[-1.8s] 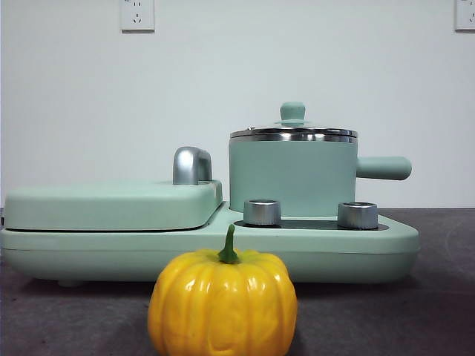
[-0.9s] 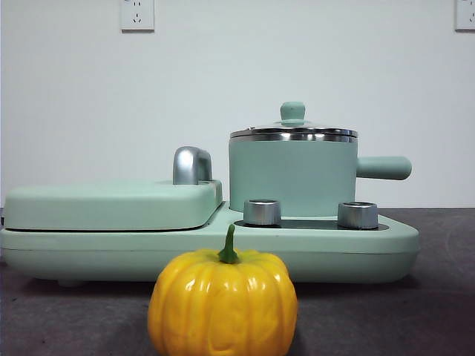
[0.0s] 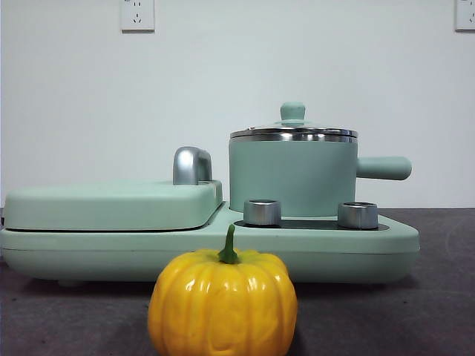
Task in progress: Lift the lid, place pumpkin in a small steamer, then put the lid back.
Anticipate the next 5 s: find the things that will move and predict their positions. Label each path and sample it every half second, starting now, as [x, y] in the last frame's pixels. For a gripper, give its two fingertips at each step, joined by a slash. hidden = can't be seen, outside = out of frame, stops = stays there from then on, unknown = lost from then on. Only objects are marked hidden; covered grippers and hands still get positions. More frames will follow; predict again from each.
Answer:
left gripper: outside outside [40, 28]/[32, 32] [80, 27]/[58, 35] [125, 28]/[102, 40] [206, 49]/[182, 62] [270, 62]/[246, 73] [308, 90]/[283, 97] [314, 104]/[289, 110] [312, 110]/[294, 114] [308, 97]/[292, 102]

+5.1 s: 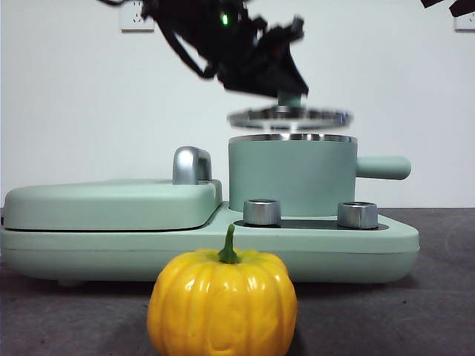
glass lid with green knob: [289, 112] [256, 55] [189, 38] [141, 33] [104, 32] [89, 32] stops
small yellow pumpkin: [223, 304] [223, 304] [223, 304] [223, 304] [223, 304] [223, 304] [223, 304] [238, 311] [293, 197] [335, 88] [342, 50]
left gripper: [307, 92]/[291, 96] [275, 32]/[260, 38] [215, 13]/[200, 17] [169, 6]/[152, 12] [135, 8]/[118, 12] [122, 9]/[104, 13] stops
right gripper: [424, 5]/[451, 13] [424, 5]/[451, 13] [421, 4]/[448, 13] [387, 16]/[412, 40] [306, 109]/[330, 122] [229, 205]/[265, 194] [217, 290]/[254, 267] [234, 326]/[265, 290] [282, 172]/[349, 177] [313, 56]/[384, 82] [318, 26]/[381, 47]

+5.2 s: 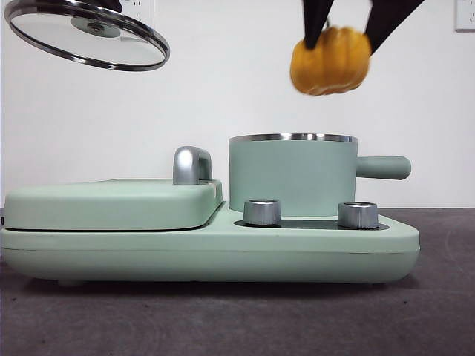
glass lid with green knob: [88, 32] [88, 32] [90, 30] [92, 28] [92, 28] [92, 29] [102, 26] [146, 34] [206, 58] [255, 82] [273, 95]
small yellow pumpkin: [331, 60] [297, 108] hidden hidden hidden hidden hidden hidden hidden hidden hidden
left gripper: [121, 9]/[103, 13] [121, 9]/[103, 13] [123, 7]/[105, 11] [124, 5]/[106, 9] [124, 5]/[106, 9] [124, 5]/[106, 9] outside [188, 11]/[172, 16] [226, 32]/[211, 38] [271, 58]/[256, 65] [289, 72]/[274, 80]
right gripper: [310, 47]/[365, 55] [279, 102]/[326, 100] [273, 151]/[318, 151] [266, 180]/[310, 182] [256, 153]/[303, 155] [272, 97]/[323, 101] [335, 68]/[390, 78] [405, 65]/[457, 79] [446, 65]/[474, 79] [468, 63]/[474, 78] [469, 64]/[474, 78]

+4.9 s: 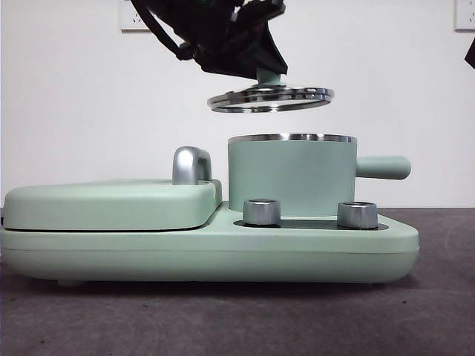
glass lid with green knob: [270, 93] [283, 104] [288, 118] [291, 123] stops
left gripper: [286, 70]/[271, 78] [298, 81]/[284, 89] [303, 95]/[288, 103] [306, 102]/[292, 110] [307, 104]/[292, 111] [309, 108]/[294, 115] [309, 109]/[293, 116] [299, 96]/[276, 106] [271, 57]/[236, 77] [210, 33]/[172, 60] [122, 42]/[78, 72]
right gripper: [469, 65]/[474, 79] [468, 62]/[474, 77] [468, 62]/[474, 77] [468, 62]/[474, 77] [468, 62]/[474, 77] [468, 62]/[474, 77] [468, 62]/[474, 77] [468, 62]/[474, 77] [468, 62]/[474, 77] [466, 62]/[474, 77] [462, 58]/[474, 74]

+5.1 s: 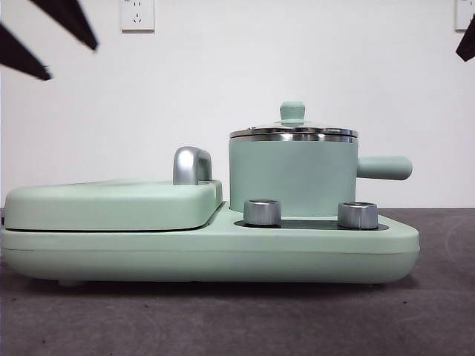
left gripper: [96, 47]/[50, 77] [38, 54]/[7, 74] [17, 60]/[8, 67] outside outside outside outside outside outside outside outside
right gripper: [460, 57]/[474, 73] [451, 72]/[474, 77] [456, 70]/[468, 72] [456, 68]/[465, 71] [456, 68]/[465, 71] [456, 68]/[464, 71] [456, 67]/[464, 70] [456, 67]/[464, 70] outside outside outside

